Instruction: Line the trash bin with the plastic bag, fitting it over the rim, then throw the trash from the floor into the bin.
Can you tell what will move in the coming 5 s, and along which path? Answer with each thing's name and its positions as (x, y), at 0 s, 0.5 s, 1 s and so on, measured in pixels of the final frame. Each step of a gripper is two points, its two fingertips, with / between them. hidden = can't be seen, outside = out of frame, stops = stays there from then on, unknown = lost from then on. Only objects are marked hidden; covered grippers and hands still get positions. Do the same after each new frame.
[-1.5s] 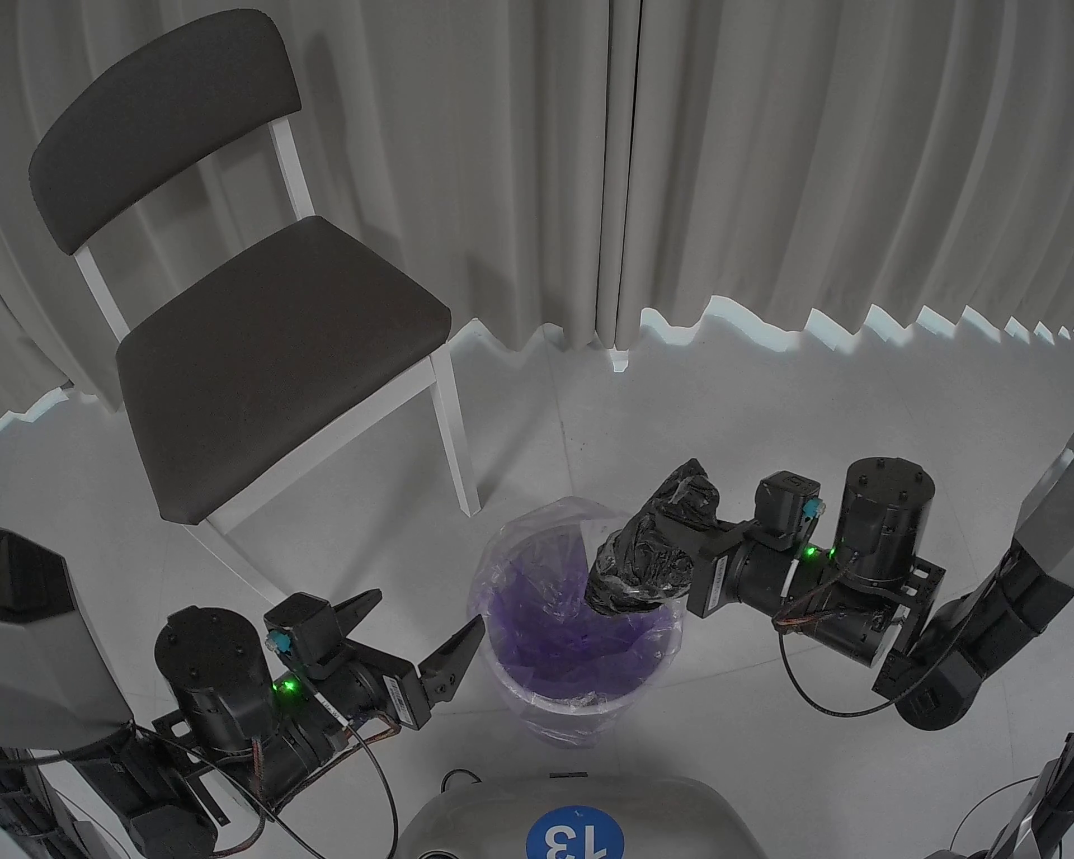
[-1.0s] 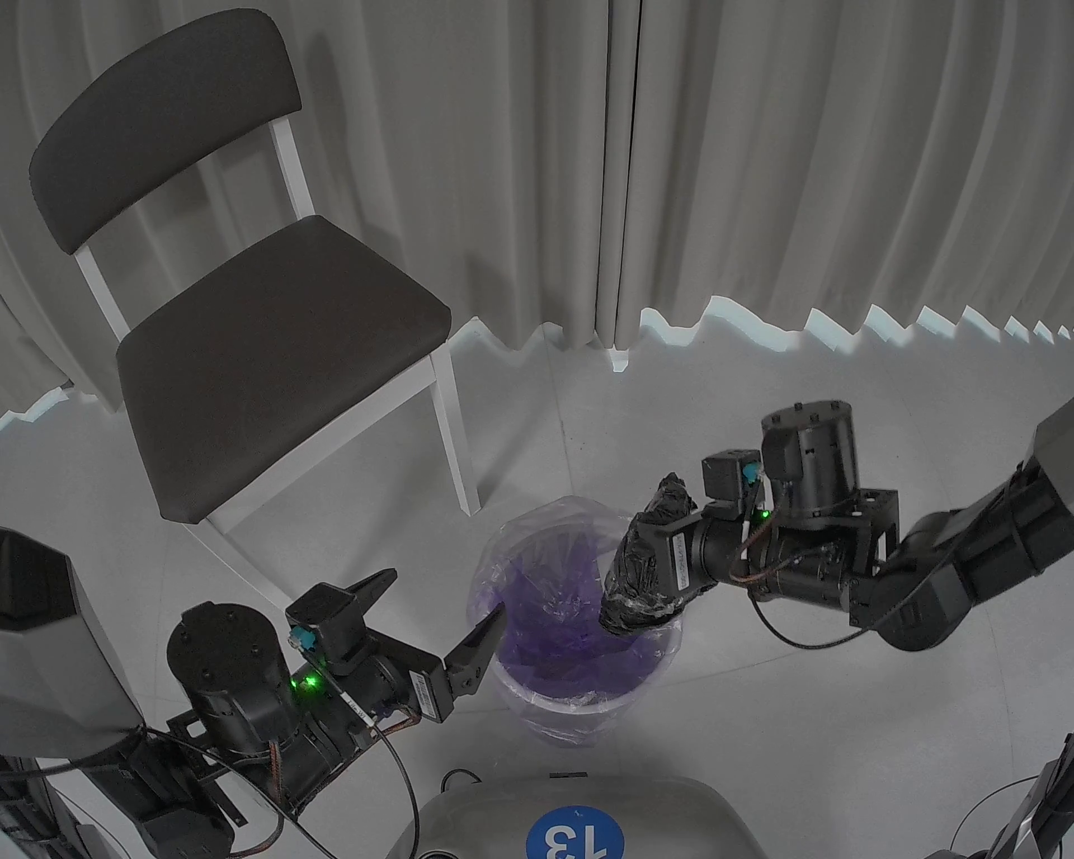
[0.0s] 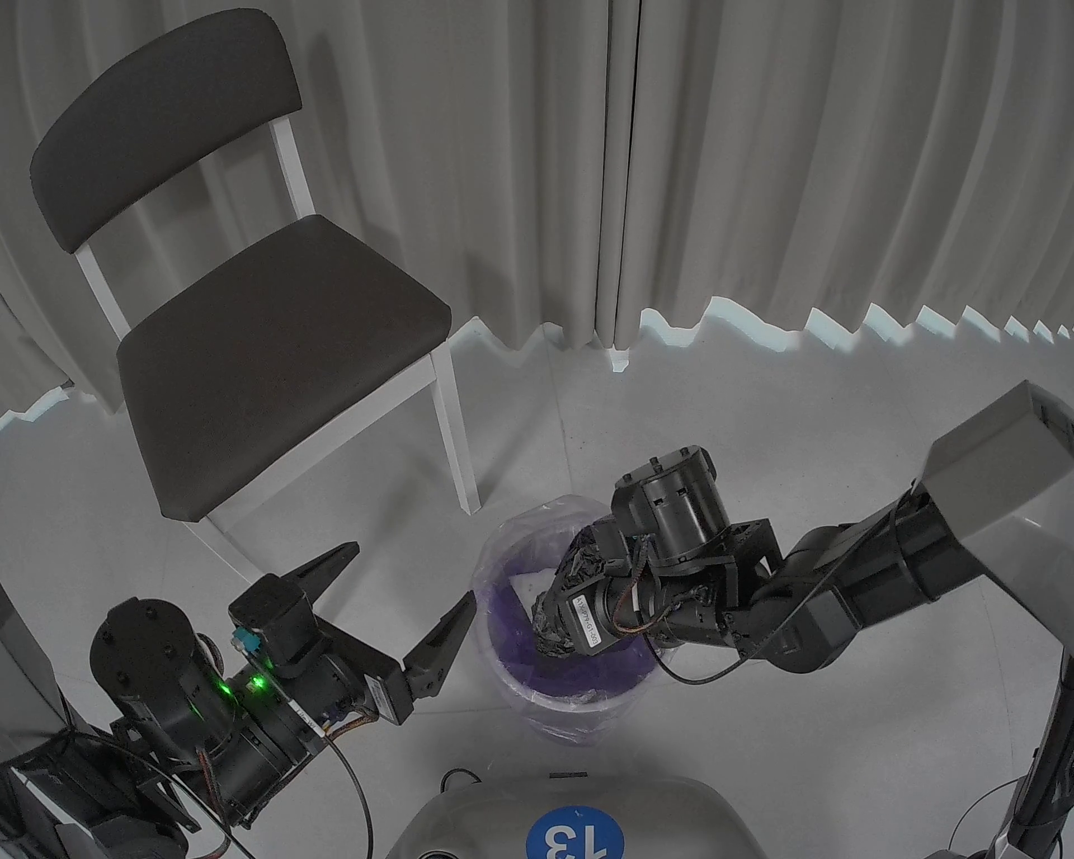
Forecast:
crumpled black plastic bag: (576, 596) (580, 595) (585, 594) (587, 597) (589, 600) (591, 604) (592, 638) (581, 638) (585, 641) (589, 645) (594, 648)
robot's left gripper: (360, 555)/(471, 608) (359, 557)/(470, 610) (360, 560)/(471, 613) (364, 570)/(473, 624) (364, 573)/(474, 629) (365, 578)/(474, 635) (366, 580)/(474, 638) (365, 579)/(474, 636) (363, 578)/(471, 634) (355, 574)/(461, 627) (354, 573)/(460, 626)
robot's right gripper: (572, 598)/(576, 596) (576, 634)/(579, 632) (579, 584)/(583, 582) (585, 581)/(589, 580) (574, 671)/(577, 669) (593, 568)/(596, 567) (581, 633)/(585, 631) (573, 619)/(576, 618) (577, 630)/(581, 628) (546, 646)/(596, 617) (532, 637)/(599, 597)

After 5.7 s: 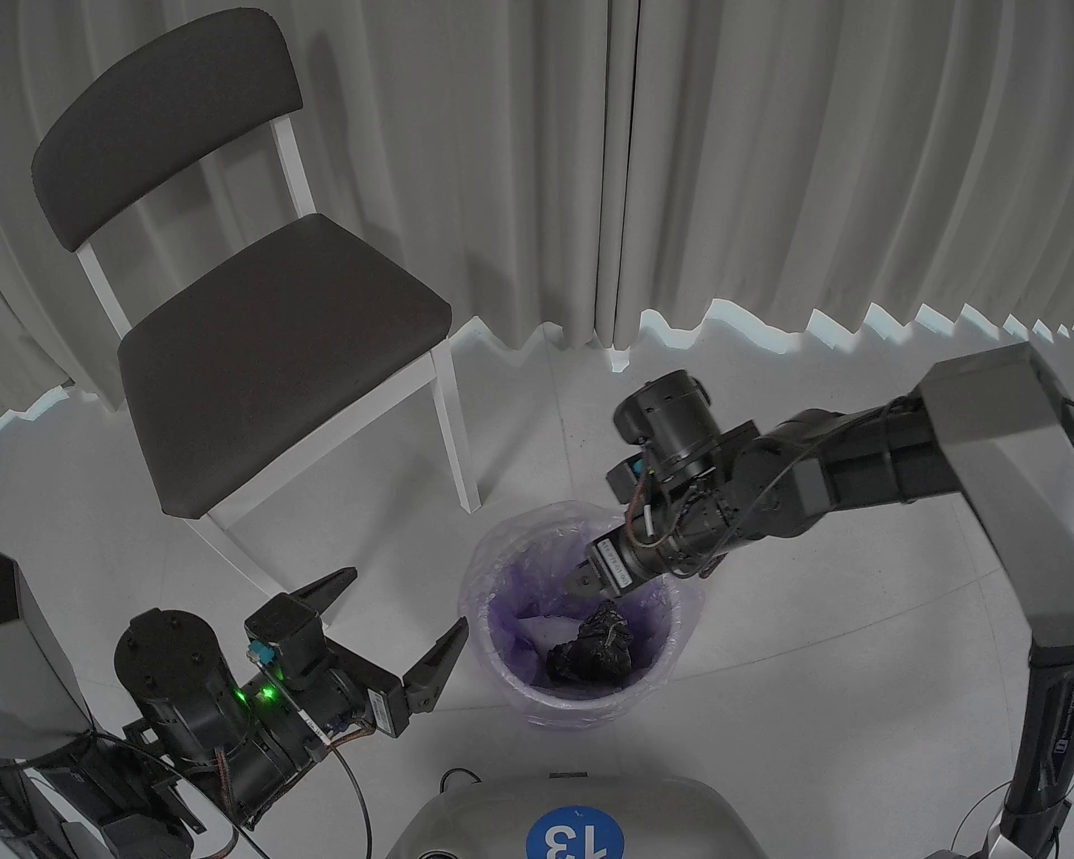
robot's left gripper: (359, 580)/(464, 632) (350, 598)/(451, 639) (317, 573)/(413, 597) (310, 570)/(403, 589) (306, 567)/(399, 586) (304, 565)/(398, 583) (305, 564)/(399, 583) (315, 572)/(410, 595) (306, 583)/(402, 609) stops
robot's right gripper: (577, 583)/(653, 542) (670, 493)/(741, 491) (710, 520)/(769, 526) (702, 600)/(758, 597) (686, 580)/(741, 577) (671, 551)/(724, 550) (680, 581)/(731, 577) (717, 530)/(770, 536) (662, 526)/(719, 531) (650, 564)/(704, 561) (678, 568)/(730, 567)

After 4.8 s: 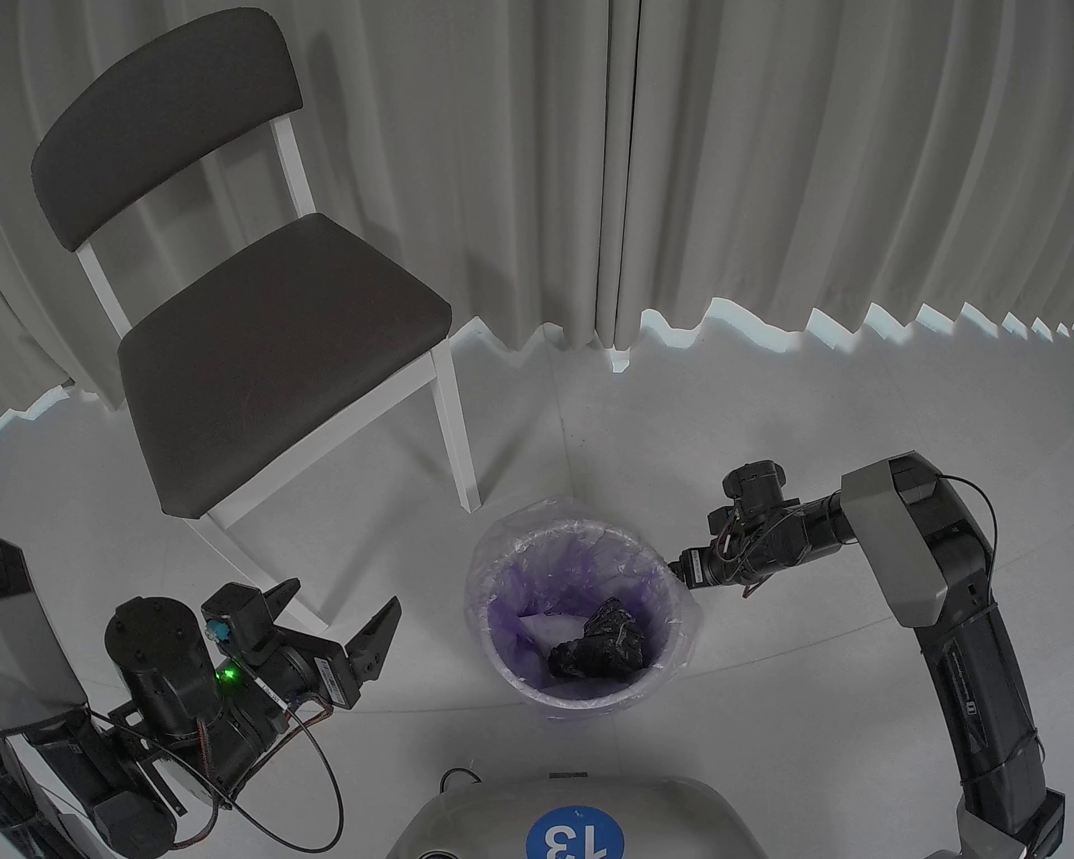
robot's left gripper: (301, 588)/(397, 611) (298, 583)/(395, 605) (286, 578)/(382, 600) (262, 548)/(364, 585) (169, 484)/(271, 524) (8, 265)/(77, 254) outside outside outside outside outside
robot's right gripper: (657, 583)/(710, 580) (705, 545)/(757, 546) (759, 492)/(817, 486) (868, 397)/(929, 381) (1049, 359)/outside outside outside stops

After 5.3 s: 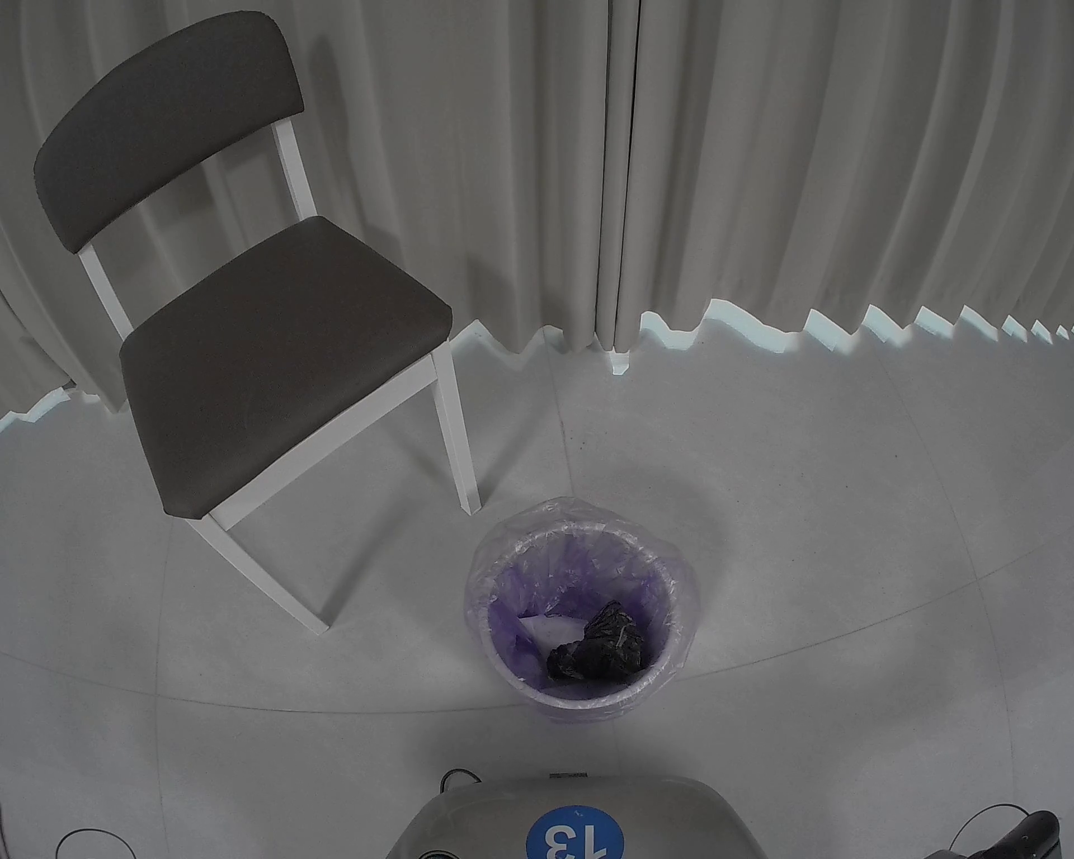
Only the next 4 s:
robot's left gripper: outside (22, 708)/(81, 719) (52, 716)/(136, 762) (8, 678)/(87, 722) (61, 720)/(143, 769) (59, 721)/(137, 763) stops
robot's right gripper: outside outside outside outside outside outside (1052, 720)/outside (1019, 714)/(1072, 673) (1014, 717)/(1071, 681)

